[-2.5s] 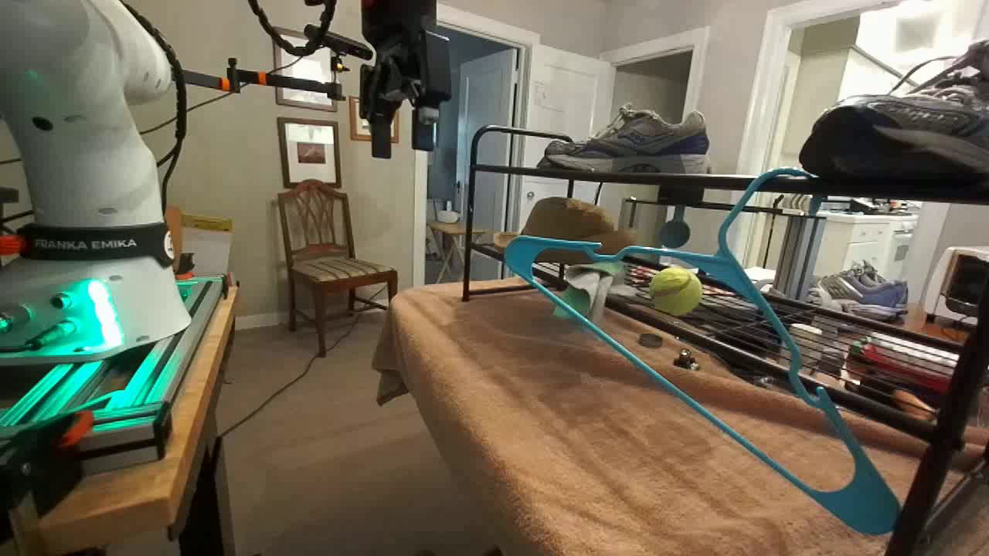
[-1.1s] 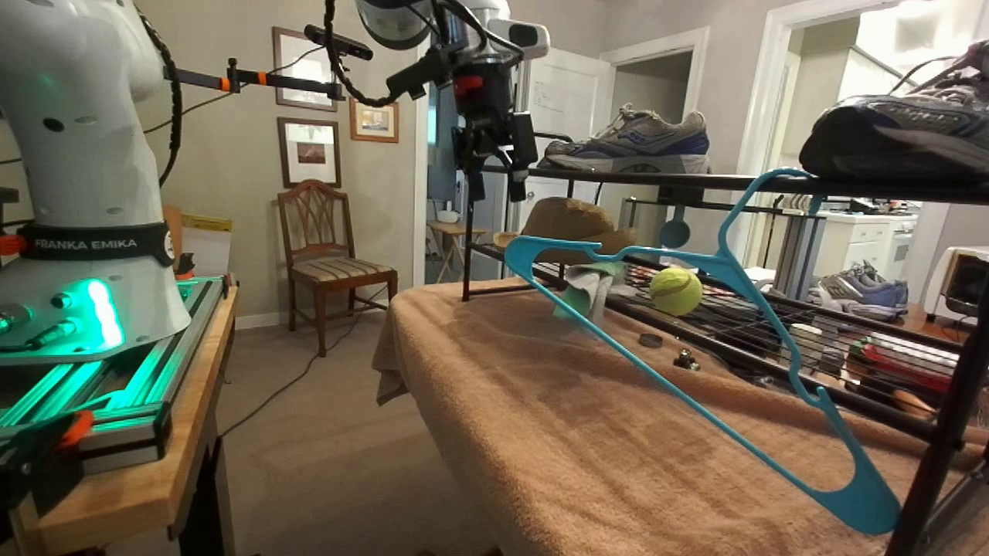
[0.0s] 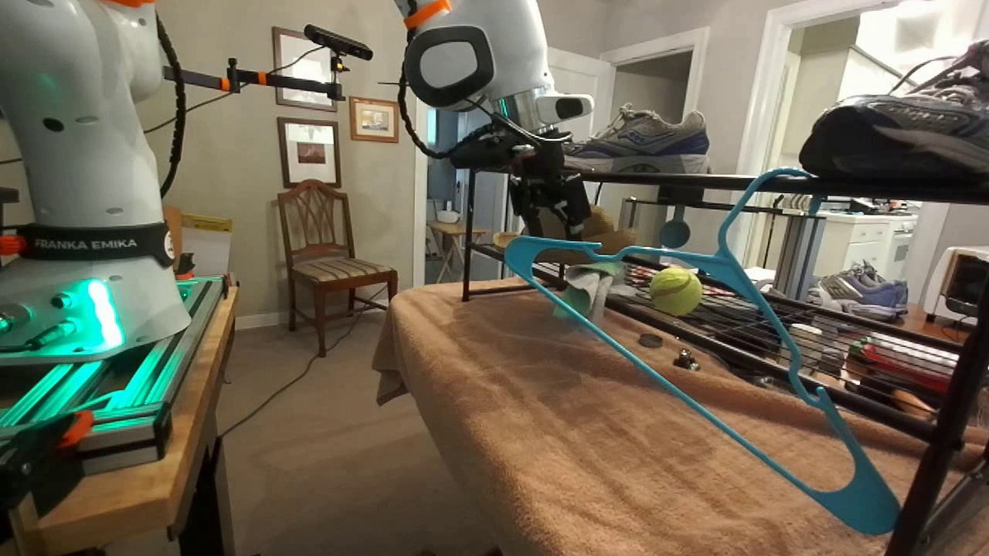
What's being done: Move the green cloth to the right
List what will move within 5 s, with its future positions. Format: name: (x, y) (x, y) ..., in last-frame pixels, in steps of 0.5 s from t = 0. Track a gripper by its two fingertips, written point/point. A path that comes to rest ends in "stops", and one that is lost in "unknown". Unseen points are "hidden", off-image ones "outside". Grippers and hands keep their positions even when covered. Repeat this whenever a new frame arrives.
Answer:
gripper: (574, 249)/(538, 242) (583, 255)/(546, 248) (590, 248)/(560, 236) (596, 270)/(567, 255) (600, 277)/(577, 264) (598, 277)/(584, 269) (599, 274)/(584, 265) (596, 267)/(581, 259) (591, 260)/(585, 257) (586, 256)/(585, 256) (548, 268)/(547, 267)

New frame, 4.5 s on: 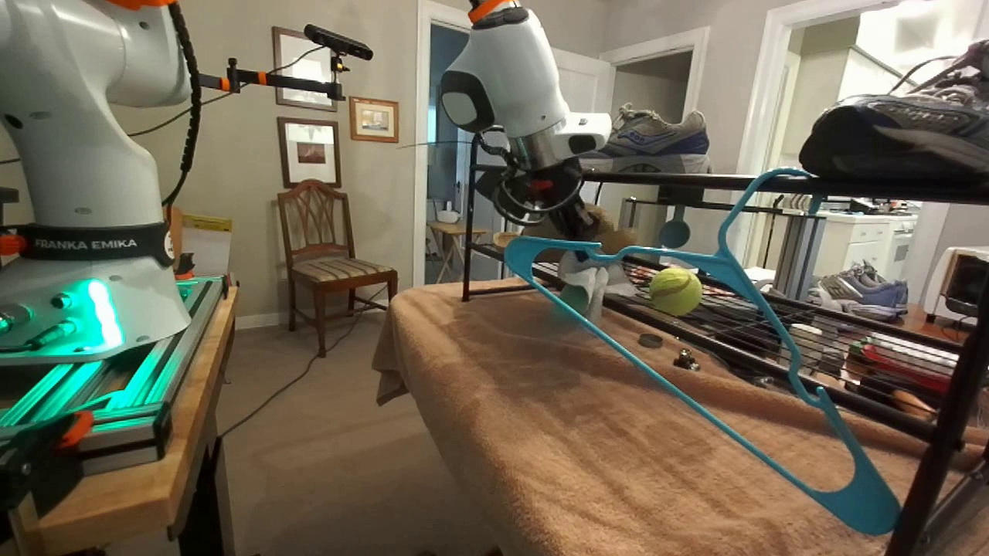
green and grey cloth: (590, 286) (573, 290) (502, 306) (485, 296) (485, 300) (471, 299) (417, 267) (415, 250) (474, 252) (586, 234) (650, 210)
gripper: (583, 258)/(582, 258) (546, 266)/(546, 265) (520, 243)/(519, 243) (490, 225)/(490, 224) (494, 228)/(494, 227) (485, 234)/(486, 233) (430, 203)/(431, 202) (426, 153)/(428, 152) (492, 131)/(494, 130) (615, 108)/(617, 106) (663, 87)/(664, 86)

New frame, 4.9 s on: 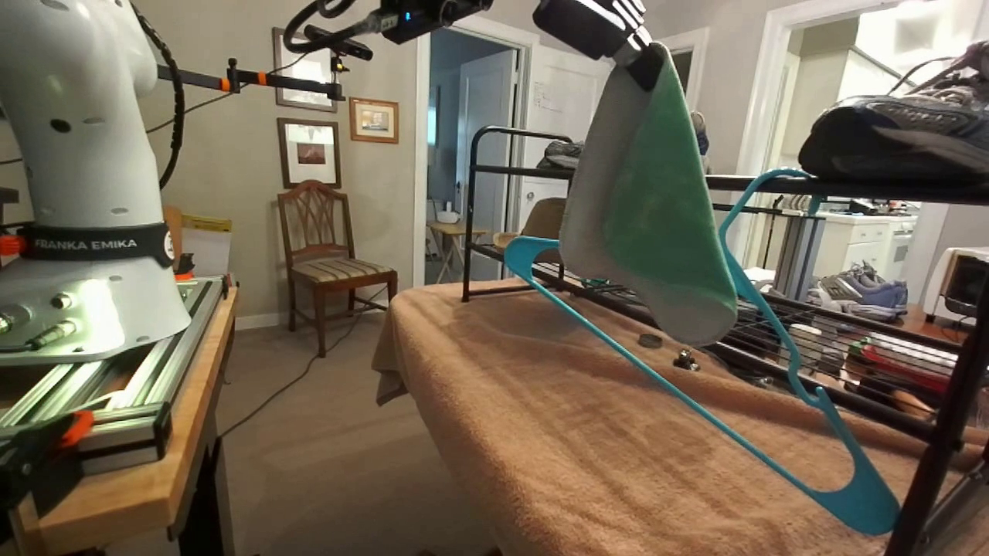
green and grey cloth: (646, 205) (661, 221) (663, 221) (667, 221) (661, 242) (647, 270) (647, 308) (642, 350) (642, 378) (646, 396) (647, 398)
gripper: (658, 83)/(659, 82) (675, 102)/(675, 101) (676, 105)/(676, 104) (676, 106)/(676, 105) (670, 134)/(670, 133) (659, 169)/(659, 168) (657, 208)/(657, 206) (634, 261)/(634, 259) (609, 315)/(610, 313) (574, 375)/(575, 373) (572, 379)/(572, 378)

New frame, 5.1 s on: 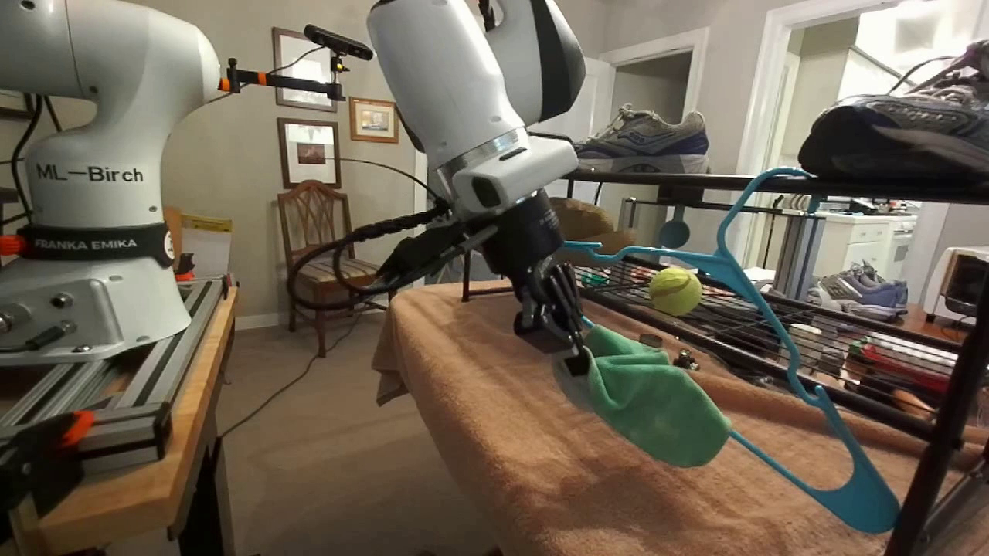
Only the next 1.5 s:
green and grey cloth: (647, 398) (660, 401) (681, 441) (691, 465)
gripper: (576, 376)/(577, 375) (603, 359)/(606, 337) (639, 278)/(633, 244) (560, 273)/(574, 240)

